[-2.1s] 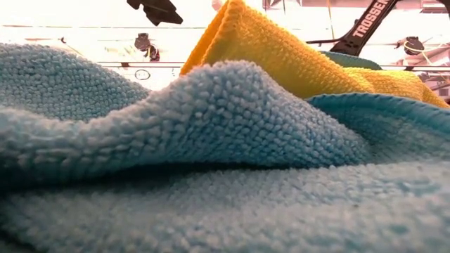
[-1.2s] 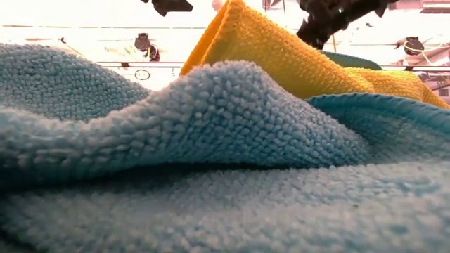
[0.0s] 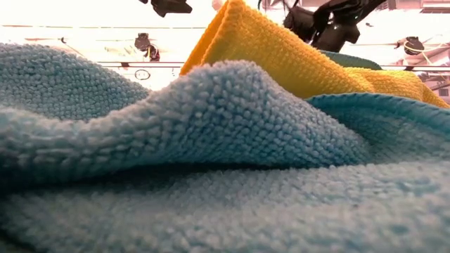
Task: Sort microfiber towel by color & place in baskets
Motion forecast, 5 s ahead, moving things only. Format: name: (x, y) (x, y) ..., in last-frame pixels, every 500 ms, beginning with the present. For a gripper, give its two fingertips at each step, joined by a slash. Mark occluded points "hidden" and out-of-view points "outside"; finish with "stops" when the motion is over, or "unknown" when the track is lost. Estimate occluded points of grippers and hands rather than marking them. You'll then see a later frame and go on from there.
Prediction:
yellow towel: hidden hidden hidden (266, 25) (266, 17) (262, 10) (255, 13) (231, 29) (194, 36) (171, 34) hidden
left gripper: (191, 12)/(186, 3) (193, 14)/(188, 4) (194, 17)/(189, 5) (202, 23)/(202, 13) (224, 18)/(228, 8) (244, 13)/(249, 1) (253, 9)/(256, 2) (237, 19)/(238, 15) (201, 14)/(204, 12) (166, 18)/(170, 18) (134, 63)/(139, 62)
right gripper: (302, 93)/(320, 95) (312, 104)/(321, 105) (313, 86)/(318, 86) (287, 30)/(292, 30) outside outside outside outside outside outside outside

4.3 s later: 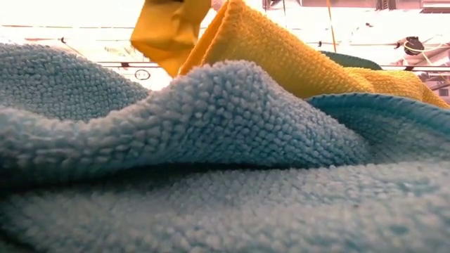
left gripper: (179, 1)/(183, 0) (147, 45)/(152, 45) (115, 89)/(121, 89) (83, 134)/(90, 134) (82, 129)/(91, 129) (81, 124)/(93, 124) (81, 106)/(105, 108) (79, 105)/(105, 109) (80, 104)/(107, 106) (84, 95)/(113, 94) (88, 86)/(118, 83)
right gripper: outside outside outside (281, 6)/(284, 10) (281, 6)/(284, 10) (281, 6)/(284, 10) (281, 6)/(284, 10) (281, 6)/(284, 10) (280, 9)/(284, 12) (280, 14)/(284, 17) (280, 19)/(283, 21)

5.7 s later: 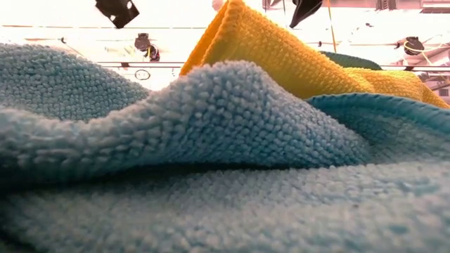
teal towel: (345, 66) (345, 66) (345, 66) (345, 66) (345, 66) (345, 66) (345, 66) (342, 67) (304, 42) (296, 23) (324, 20)
right gripper: (290, 26)/(293, 27) (303, 20)/(306, 22) (311, 16)/(314, 18) outside (330, 44)/(354, 38) outside (330, 83)/(355, 88) (339, 90)/(353, 93) (342, 47)/(349, 49) outside outside

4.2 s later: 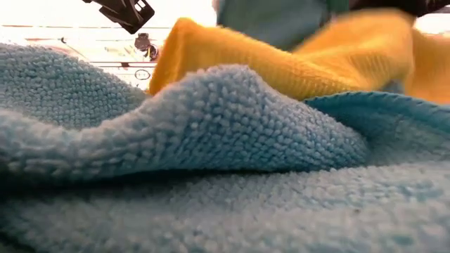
teal towel: (280, 25) (307, 22) (335, 19) (343, 16) (292, 15) (295, 17) (235, 19) (205, 38) (176, 57) (152, 72) hidden
yellow towel: (299, 65) (294, 67) (289, 70) (285, 72) stops
left gripper: outside outside outside outside outside outside outside outside outside (152, 66)/(157, 64) (147, 90)/(152, 89)

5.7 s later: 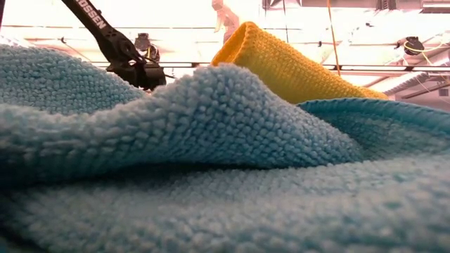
yellow towel: (285, 72) (285, 72) (285, 72) (285, 72) (285, 72) (285, 72) (276, 73) (305, 46) (286, 27) (267, 27) (262, 24)
left gripper: (139, 123)/(146, 123) (137, 113)/(145, 113) (134, 103)/(144, 104) (142, 72)/(146, 70) (146, 50)/(150, 48) outside outside outside outside outside outside
right gripper: outside outside outside outside outside (320, 102)/(348, 111) (328, 113)/(340, 117) outside outside outside outside

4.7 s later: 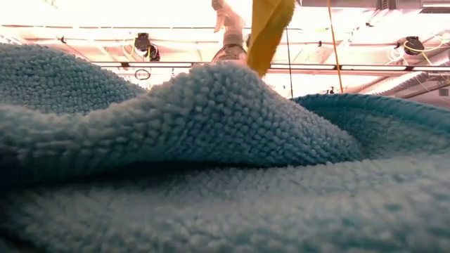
yellow towel: (269, 28) (258, 22) (266, 21) hidden hidden (127, 27) (127, 71) hidden hidden hidden hidden
left gripper: outside outside outside outside outside outside (105, 86)/(111, 84) (87, 112)/(94, 111) (82, 131)/(90, 131) (84, 129)/(107, 128) (98, 109)/(134, 107)

